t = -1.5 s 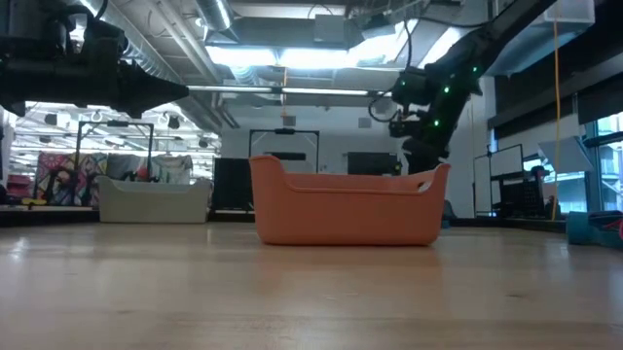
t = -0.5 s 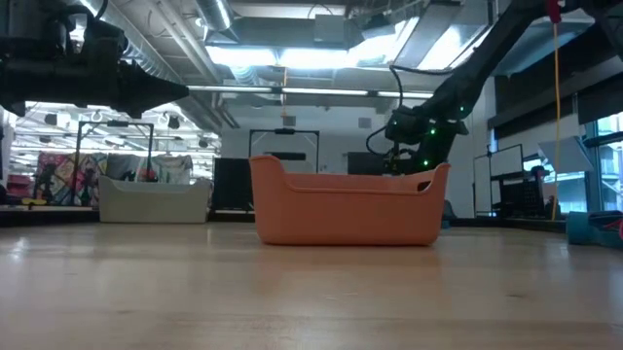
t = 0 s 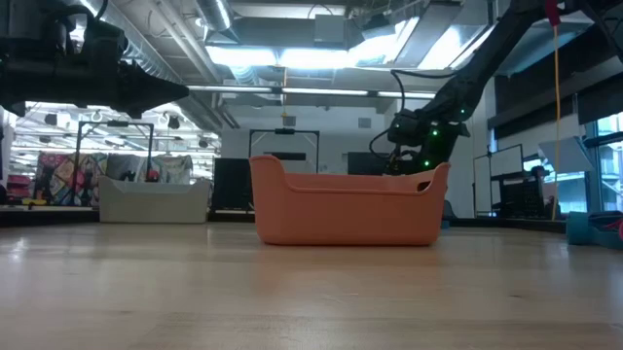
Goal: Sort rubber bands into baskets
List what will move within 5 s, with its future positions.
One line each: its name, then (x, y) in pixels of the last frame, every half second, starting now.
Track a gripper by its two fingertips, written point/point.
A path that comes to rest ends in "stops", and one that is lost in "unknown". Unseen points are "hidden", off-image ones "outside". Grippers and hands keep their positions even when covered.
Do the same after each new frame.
wide teal rubber band: (426, 224) (428, 219) (429, 215) (423, 203) (409, 180) (394, 156) (363, 119) (355, 103) (350, 134) (346, 169) hidden
robot's right gripper: (404, 227)/(414, 224) (407, 227)/(410, 226) (410, 222)/(410, 222) (408, 195)/(409, 195) (404, 160)/(404, 160) (386, 129)/(386, 129) (357, 89)/(357, 90) (349, 53)/(349, 53) (342, 104)/(342, 105) (342, 161)/(342, 162) (348, 156)/(344, 165)

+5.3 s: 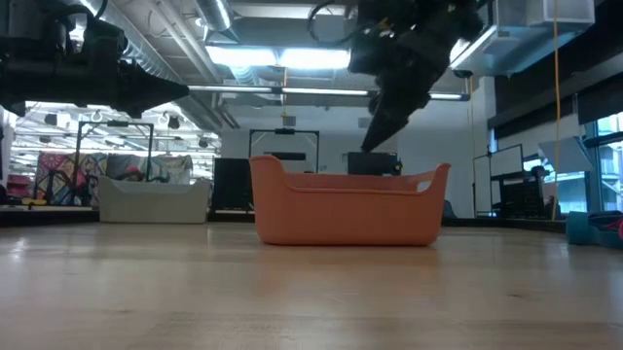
wide teal rubber band: (587, 228) (587, 228) (587, 228) (587, 228) (587, 228) (587, 228) (554, 232) (532, 234) (532, 234) (526, 230) (478, 205)
robot's right gripper: (371, 140)/(367, 150) (422, 143)/(419, 151) (495, 180)/(494, 185) (555, 212)/(557, 213) (570, 199)/(577, 201) (588, 218)/(600, 219) (545, 217)/(556, 219) (526, 234)/(536, 233) (522, 239)/(530, 238) (509, 239)/(509, 239) (447, 193)/(447, 193)

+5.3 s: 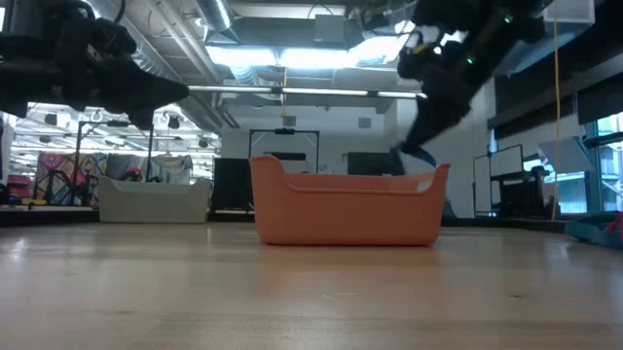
wide teal rubber band: (421, 178) (381, 135) (344, 117) (361, 157) (354, 187) hidden hidden hidden hidden hidden hidden
robot's right gripper: (403, 151)/(403, 151) (353, 87)/(353, 88) (343, 42)/(343, 43) (344, 132)/(344, 133) (342, 177)/(342, 177) (345, 153)/(345, 160) (426, 130)/(427, 136) (492, 179)/(496, 179) (553, 217)/(564, 213) (574, 233)/(587, 228) (571, 235)/(577, 233)

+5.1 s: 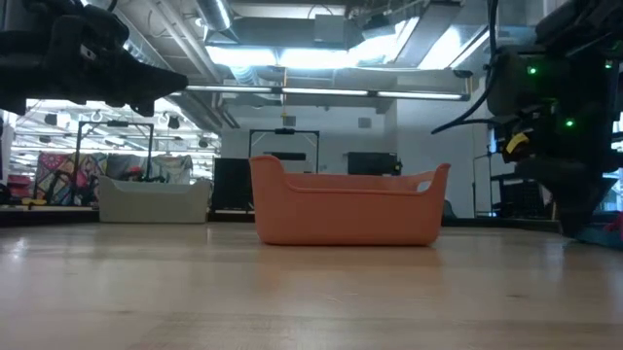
wide teal rubber band: (601, 234) (576, 220) (547, 205) (503, 188) (473, 179) (484, 182) (495, 185) (492, 186) (478, 196) (467, 229) (467, 229)
thin pink rubber band: (617, 226) (603, 229) (586, 229) (540, 224) (494, 226) (495, 230) (496, 233) (499, 232) (491, 234) stops
wide teal rubber band: hidden hidden (605, 227) (596, 229) (592, 234) stops
robot's right gripper: (573, 235)/(575, 234) (553, 219)/(553, 219) (510, 190)/(511, 190) (468, 152)/(469, 152) (450, 138)/(451, 138) (427, 127)/(427, 127) (481, 147)/(482, 147) (479, 149)/(480, 149) (460, 161)/(461, 160) (434, 169)/(444, 162) (492, 200)/(501, 192)

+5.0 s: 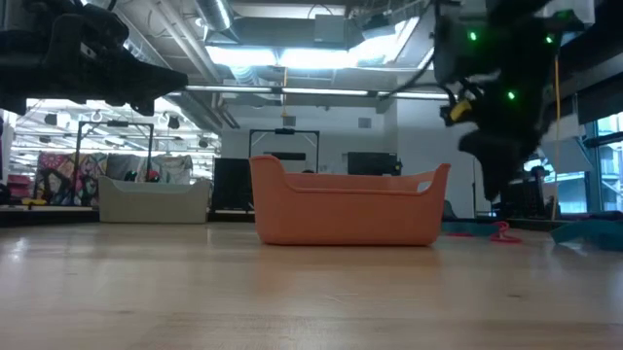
thin pink rubber band: (491, 233) (491, 233) (491, 234) (489, 234) (488, 233) (483, 222) (478, 199) (521, 202) (576, 212) hidden hidden
robot's right gripper: (492, 200)/(501, 192) (504, 213)/(515, 210) (501, 233)/(513, 232) (492, 230)/(502, 229) (494, 227)/(495, 227) (487, 205)/(488, 204) (478, 177)/(479, 177) (495, 152)/(495, 152) (609, 139)/(609, 139) outside outside

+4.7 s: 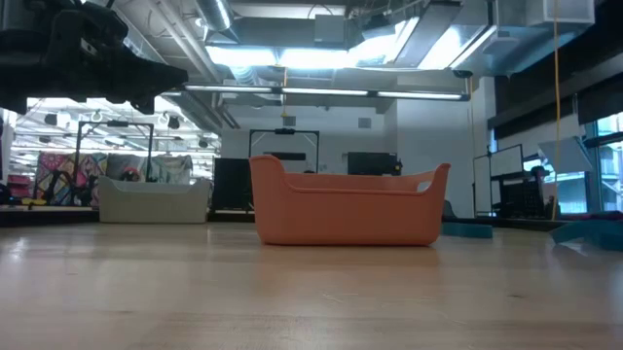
wide teal rubber band: (464, 230) (464, 230) (464, 230) (464, 230) (464, 230) (464, 230) (465, 230) (462, 228) (444, 212) (420, 186) (396, 159)
robot's right gripper: outside outside (571, 171)/(581, 172) (481, 180)/(492, 177) (475, 202)/(473, 197) (469, 233)/(468, 229) (471, 237)/(470, 236) (466, 234)/(466, 234) (439, 203)/(440, 203) (402, 158)/(403, 158) (382, 129)/(382, 129)

